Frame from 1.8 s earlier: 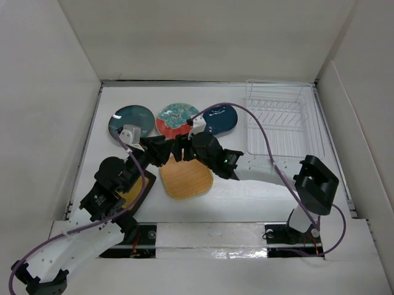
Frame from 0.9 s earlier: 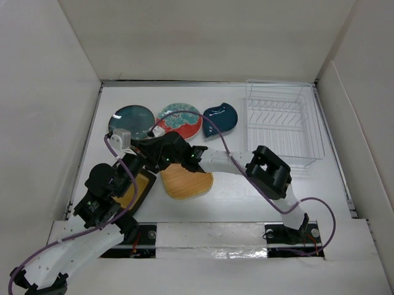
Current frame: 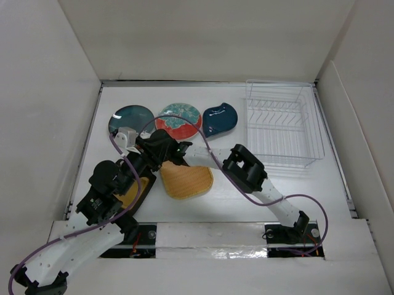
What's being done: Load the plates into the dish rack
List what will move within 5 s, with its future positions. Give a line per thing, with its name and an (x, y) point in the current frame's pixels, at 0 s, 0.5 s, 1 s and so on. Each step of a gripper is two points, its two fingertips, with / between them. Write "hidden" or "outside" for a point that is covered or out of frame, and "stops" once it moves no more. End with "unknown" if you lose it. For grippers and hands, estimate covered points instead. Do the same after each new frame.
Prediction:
square yellow plate with black rim: (126, 187) (119, 190) (119, 190) (149, 169) (160, 169) (165, 170) (166, 171) (166, 172) (164, 160) (179, 133) (261, 102)
robot's left gripper: (166, 136)/(169, 137) (167, 136)/(170, 138) (164, 136)/(167, 137) (150, 132)/(154, 133) (158, 133)/(161, 134) (164, 134)/(168, 135) (167, 135)/(171, 136) (167, 135)/(171, 136) (167, 135)/(170, 136) stops
robot's right gripper: (138, 176)/(144, 170) (139, 183)/(140, 182) (138, 182)/(138, 182) (154, 146)/(155, 145) (172, 142)/(172, 142) (182, 153)/(182, 153) (183, 166)/(187, 166) (183, 169)/(183, 169) (182, 166)/(183, 166) (193, 135)/(194, 135) (277, 102)/(279, 103)

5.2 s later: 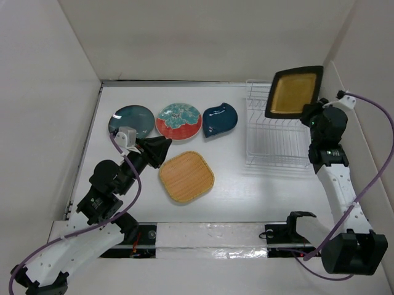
square yellow plate with black rim: (294, 93) (315, 92) (322, 92) (319, 92) (315, 94) (310, 95) (314, 98) (314, 101) (309, 105) stops
robot's left gripper: (167, 136)/(170, 137) (172, 139)/(175, 140) (175, 143)/(179, 145) (175, 145)/(178, 147) (175, 144)/(178, 146) (175, 144)/(178, 146) (175, 144)/(178, 146) (175, 144)/(178, 146) (174, 144)/(178, 146) (175, 145)/(177, 146) (178, 144)/(178, 144)
robot's right gripper: (305, 104)/(307, 105) (329, 104)/(332, 106) (334, 94)/(337, 95) (333, 93)/(336, 93) (329, 94)/(332, 94) (321, 96)/(324, 96) (333, 95)/(336, 95) (327, 102)/(330, 102) (320, 108)/(323, 109) (321, 93)/(338, 98) (257, 89)/(257, 89)

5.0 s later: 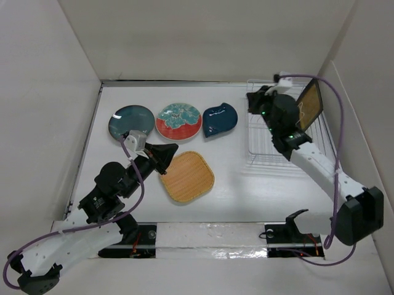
square woven bamboo plate: (187, 176) (187, 176) (187, 176) (175, 181) (169, 189) (218, 128) (296, 103) (316, 94) (309, 97) (303, 100) (300, 103)
robot's left gripper: (178, 144)/(178, 144) (171, 139)/(171, 139) (173, 140)/(174, 140) (175, 141)/(176, 141) (175, 141)/(176, 141) (173, 141)/(175, 141) (176, 142)/(177, 143) stops
robot's right gripper: (249, 93)/(249, 93) (195, 143)/(200, 143) (199, 163)/(210, 160) (192, 175)/(198, 173) (187, 178)/(188, 178) (223, 124)/(225, 123) (315, 94)/(317, 95) (327, 86)/(329, 86) (315, 87)/(318, 87) (310, 89)/(312, 89) (306, 92)/(309, 92)

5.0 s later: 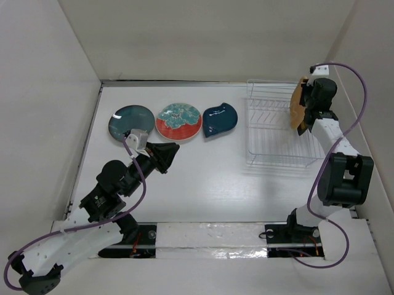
round red and teal floral plate: (179, 122) (179, 122) (179, 122) (179, 122) (179, 122) (180, 123) (183, 127) (202, 123) (282, 71) (299, 76) (299, 89)
robot's left gripper: (177, 143)/(178, 144) (177, 143)/(178, 143) (171, 139)/(171, 139) (169, 139)/(170, 140) (169, 140)/(172, 141) (169, 140)/(171, 141) (169, 140)/(171, 141) (169, 140)/(171, 141) (169, 140)/(172, 141) (171, 140)/(174, 141) (173, 141)/(176, 142)
robot's right gripper: (305, 92)/(310, 92) (304, 83)/(311, 85) (206, 123)/(206, 123) (187, 141)/(192, 145) (184, 132)/(189, 139) (188, 133)/(189, 135) (190, 136)/(191, 137) (202, 134)/(203, 134) (293, 80)/(295, 80) (318, 80)/(320, 80) (314, 91)/(316, 91)

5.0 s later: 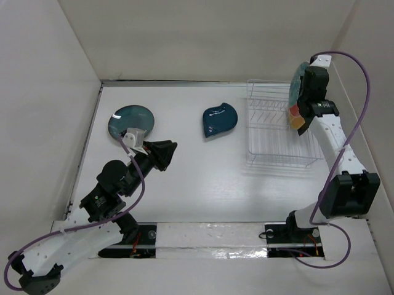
round red and teal floral plate: (299, 89) (298, 97) (295, 102) stops
dark blue leaf-shaped plate: (220, 120) (220, 120) (220, 120) (220, 120) (220, 120) (220, 120) (220, 120) (221, 119) (212, 122) (194, 120) (192, 138)
robot's left gripper: (173, 141)/(176, 142) (173, 141)/(176, 142) (174, 141)/(176, 142) (176, 141)/(181, 143) (187, 144)/(191, 145) (203, 132)/(206, 133) (198, 121)/(203, 120) (205, 123)/(208, 123) (201, 121)/(202, 121) (175, 118)/(175, 118) (172, 133)/(172, 133)
robot's right gripper: (314, 91)/(316, 91) (313, 96)/(314, 96) (307, 103)/(308, 104) (298, 102)/(309, 105) (290, 104)/(296, 106) (279, 121)/(279, 121) (279, 124)/(279, 124) (277, 125)/(279, 125) (275, 127)/(275, 127) (245, 133)/(259, 131) (215, 141)/(230, 140)

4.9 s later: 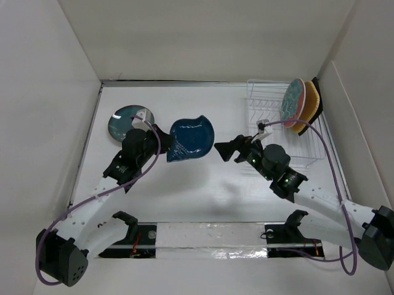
dark blue leaf-shaped plate: (191, 139) (197, 136) (202, 127) (247, 100) (278, 92) (281, 98) (282, 100) (285, 99) (281, 102) (278, 107) (279, 107)
robot's left gripper: (171, 136)/(172, 136) (177, 134)/(177, 134) (177, 136)/(177, 136) (175, 137)/(185, 139) (180, 144)/(190, 150) stops
robot's right gripper: (216, 142)/(231, 140) (199, 141)/(212, 141) (201, 130)/(205, 130) (260, 94)/(265, 95) (287, 83)/(292, 84) (290, 88)/(295, 88) (288, 95)/(293, 94) (292, 93)/(296, 93) (287, 97)/(292, 96) (283, 103)/(288, 103) (278, 101)/(293, 101)

